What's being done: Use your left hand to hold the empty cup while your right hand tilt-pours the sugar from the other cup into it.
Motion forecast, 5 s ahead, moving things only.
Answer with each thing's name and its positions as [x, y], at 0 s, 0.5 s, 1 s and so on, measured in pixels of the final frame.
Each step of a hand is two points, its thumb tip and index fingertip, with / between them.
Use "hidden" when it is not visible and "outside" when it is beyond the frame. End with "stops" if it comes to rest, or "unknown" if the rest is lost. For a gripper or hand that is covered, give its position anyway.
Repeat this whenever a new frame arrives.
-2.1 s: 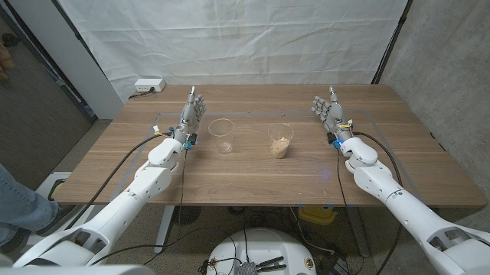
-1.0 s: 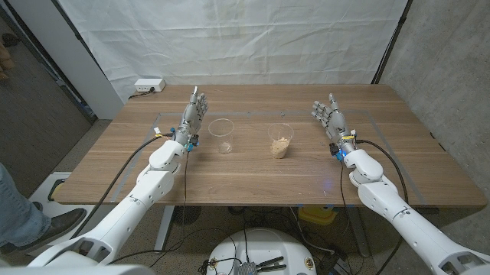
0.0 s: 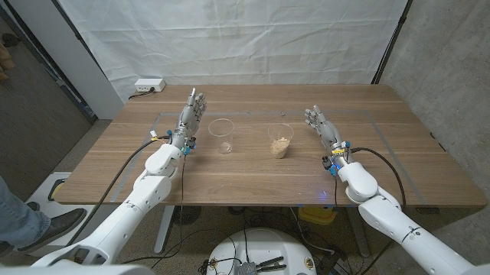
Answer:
left robot hand: [194, 89]/[201, 94] [192, 89]/[201, 94] [190, 92]/[199, 97] [188, 94]/[197, 98] [187, 94]/[196, 98] [188, 94]/[198, 98] [190, 95]/[200, 99] [191, 96]/[202, 100] [190, 98]/[201, 102] stops
right robot hand: [315, 105]/[306, 110] [306, 113]/[302, 113] [296, 119]/[298, 115] [283, 127]/[294, 116] [276, 133]/[292, 118] [270, 138]/[290, 120] [269, 141]/[291, 122] [271, 143]/[293, 125] [270, 143]/[292, 126] [268, 143]/[289, 127] [268, 142]/[284, 129]

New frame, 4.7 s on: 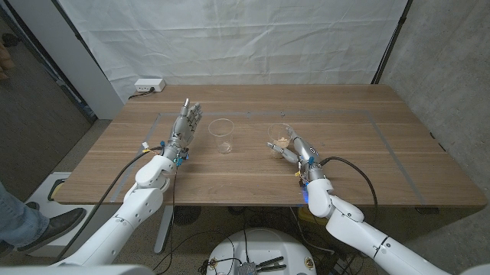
clear plastic cup: [280, 141] [279, 140] [278, 139] [279, 138] stops
left robot hand: [188, 99]/[198, 103] [188, 99]/[198, 104] [194, 103]/[198, 106] [200, 109]/[196, 106] [211, 122]/[198, 107] [219, 134]/[204, 112] [226, 143]/[209, 117] [227, 146]/[208, 122] [229, 144]/[212, 122] [233, 142]/[219, 122] [235, 139]/[228, 125]
right robot hand: [267, 142]/[287, 128] [268, 142]/[282, 130] [269, 141]/[281, 131] [269, 140]/[281, 130] stops

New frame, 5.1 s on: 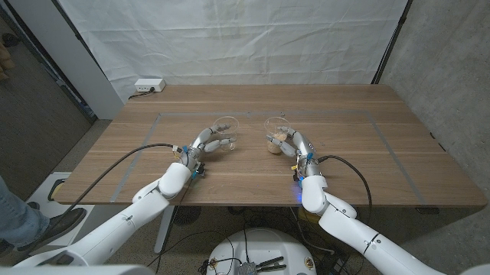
clear plastic cup: [227, 133] [225, 129] [226, 126] [226, 124] [227, 123] [229, 123] [230, 122] [231, 123] stops
clear plastic cup: [276, 135] [277, 132] [274, 117] [271, 104] [266, 97] [260, 94] [256, 93] [255, 94] [252, 96] stops
beige sugar pieces: [276, 142] [277, 140] [276, 125] [273, 112] [269, 104] [264, 100] [261, 98] [260, 98] stops
left robot hand: [235, 139]/[230, 126] [234, 133]/[228, 122] [234, 131]/[229, 120] [234, 129]/[230, 118] [235, 129]/[231, 118] [236, 129]/[232, 117] [237, 128]/[234, 116] [239, 128]/[235, 116] [241, 129]/[237, 117] stops
right robot hand: [266, 136]/[279, 128] [268, 134]/[279, 125] [265, 122]/[276, 111] [261, 112]/[273, 99] [256, 107]/[269, 91] [252, 105]/[265, 87] [249, 104]/[261, 84] [248, 105]/[259, 84] [245, 106]/[255, 84] [244, 106]/[252, 84] [244, 106]/[251, 83]

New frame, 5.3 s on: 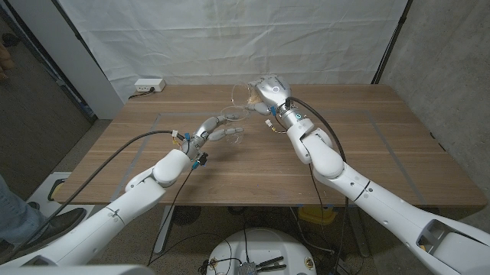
beige sugar pieces: [256, 98] [256, 97] [256, 98] [256, 99] [253, 99] [250, 99] [249, 98] [248, 98] [247, 99] [242, 106] [239, 111]
right robot hand: [244, 106]/[250, 83] [246, 106]/[249, 83] [247, 107]/[249, 84] [249, 108]/[249, 84] [248, 107]/[246, 84] [247, 106]/[244, 83] [247, 105]/[243, 83] [248, 104]/[242, 82] [248, 103]/[240, 82] stops

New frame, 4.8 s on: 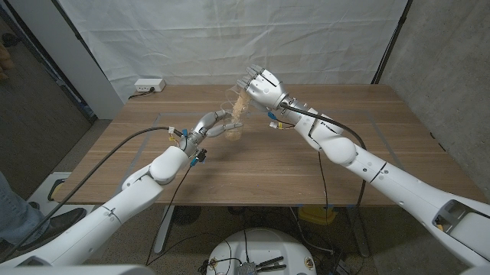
clear plastic cup: [246, 96] [246, 96] [246, 96] [246, 96] [246, 96] [247, 93] [249, 88] [256, 88] [264, 90] [273, 100] [280, 111]
beige sugar pieces: [239, 111] [239, 112] [238, 117] [235, 125] [234, 127] [234, 127] [234, 127] [232, 128] [230, 128] stops
right robot hand: [248, 102]/[237, 82] [249, 102]/[237, 82] [250, 102]/[237, 82] [250, 102]/[238, 82] [250, 101]/[238, 81] [249, 99]/[238, 78] [249, 97]/[239, 74] [252, 97]/[250, 76] [256, 98]/[264, 79] [265, 107]/[275, 91] [272, 118]/[282, 104]

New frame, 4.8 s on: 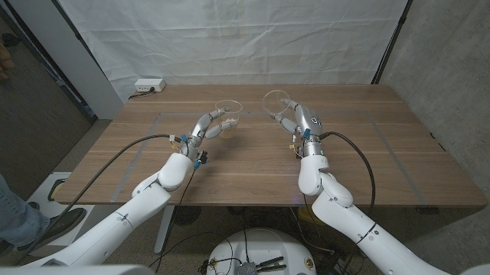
clear plastic cup: [228, 118] [228, 120] [228, 122] [230, 125] [231, 129] stops
clear plastic cup: [279, 107] [283, 116] [286, 123] [288, 125] [289, 127] [291, 127] [291, 127] [291, 129] stops
beige sugar pieces: [228, 128] [228, 129] [228, 131] [230, 134] stops
left robot hand: [237, 121]/[230, 109] [237, 123]/[229, 110] [237, 126]/[228, 112] [238, 130]/[229, 116] [240, 134]/[230, 120] [241, 136]/[230, 122] [241, 136]/[228, 122] [239, 134]/[225, 119] [235, 133]/[222, 118] stops
right robot hand: [270, 115]/[281, 100] [274, 122]/[284, 110] [277, 128]/[287, 117] [279, 129]/[289, 119] [281, 131]/[292, 121] [282, 132]/[293, 122] [282, 131]/[293, 122] [282, 132]/[294, 124] stops

